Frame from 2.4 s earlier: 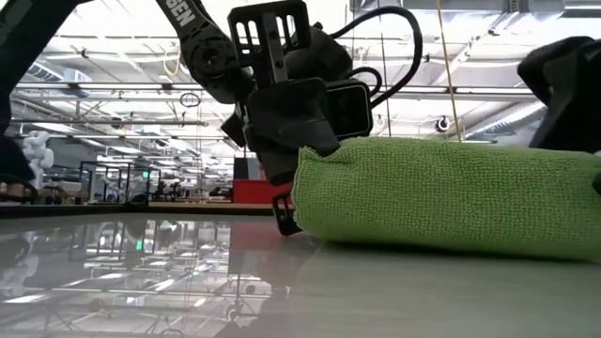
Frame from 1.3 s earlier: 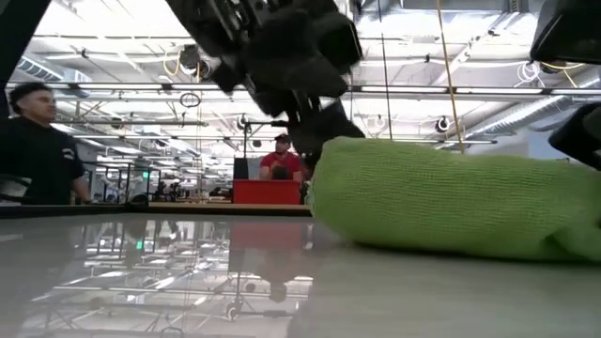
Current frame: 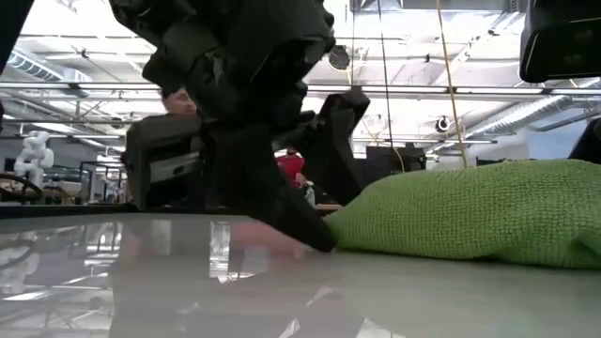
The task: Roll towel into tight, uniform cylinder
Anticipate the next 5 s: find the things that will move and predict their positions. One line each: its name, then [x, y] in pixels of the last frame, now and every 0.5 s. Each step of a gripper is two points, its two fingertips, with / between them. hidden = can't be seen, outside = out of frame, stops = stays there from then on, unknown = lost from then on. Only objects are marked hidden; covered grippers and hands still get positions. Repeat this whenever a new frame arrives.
green towel: [485, 212] [485, 208] [466, 204] [439, 196] [443, 183] [453, 191] [445, 204] [472, 201] [494, 196] [513, 197] [522, 201]
robot's left gripper: [371, 218]/[327, 246] [370, 218]/[360, 222] [299, 232]/[298, 231] [260, 194]/[260, 194] [244, 170]/[244, 170] [312, 171]/[312, 171] [316, 177]/[317, 173] [367, 169]/[362, 129] [378, 92]/[350, 81] [419, 147]/[385, 158] [462, 216]/[439, 238]
robot's right gripper: outside outside outside [528, 184]/[514, 186] [579, 71]/[527, 92] outside/[586, 136] outside/[560, 236] outside outside outside outside

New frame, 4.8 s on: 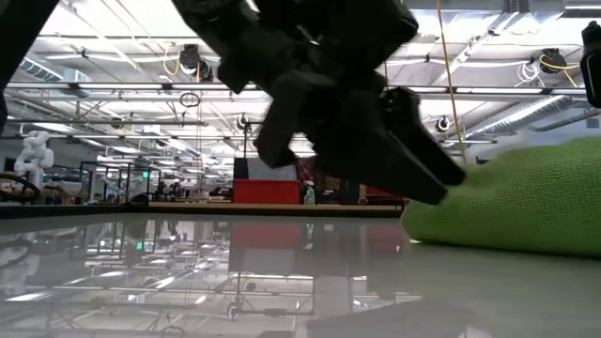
green towel: [526, 202] [517, 200] [462, 200] [364, 201] [328, 202] [328, 206] [325, 208] stops
robot's left gripper: [457, 176]/[435, 194] [452, 248]/[432, 259] [341, 277]/[338, 278] [268, 247]/[265, 247] [279, 205]/[271, 201] [280, 176]/[267, 166] [261, 150]/[246, 134] [266, 72]/[252, 53] [254, 11]/outside [210, 83]/[205, 66] [188, 131]/[184, 119]
robot's right gripper: outside outside outside [445, 99]/[436, 122] [385, 96]/[384, 110] [359, 126]/[359, 137] [364, 202]/[367, 201] [354, 110]/[357, 120] [438, 20]/[432, 38] [475, 61]/[467, 77] [476, 85]/[468, 95]

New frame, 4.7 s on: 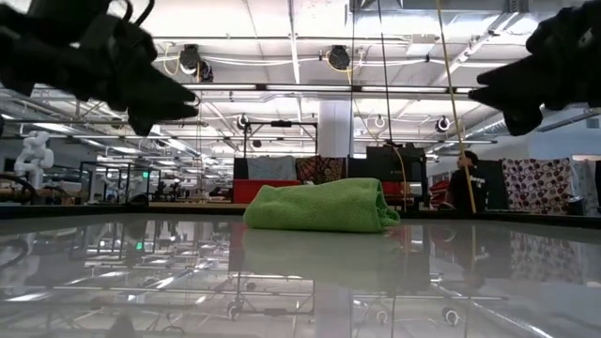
robot's left gripper: [200, 108]/[197, 93] [190, 125]/[185, 114] stops

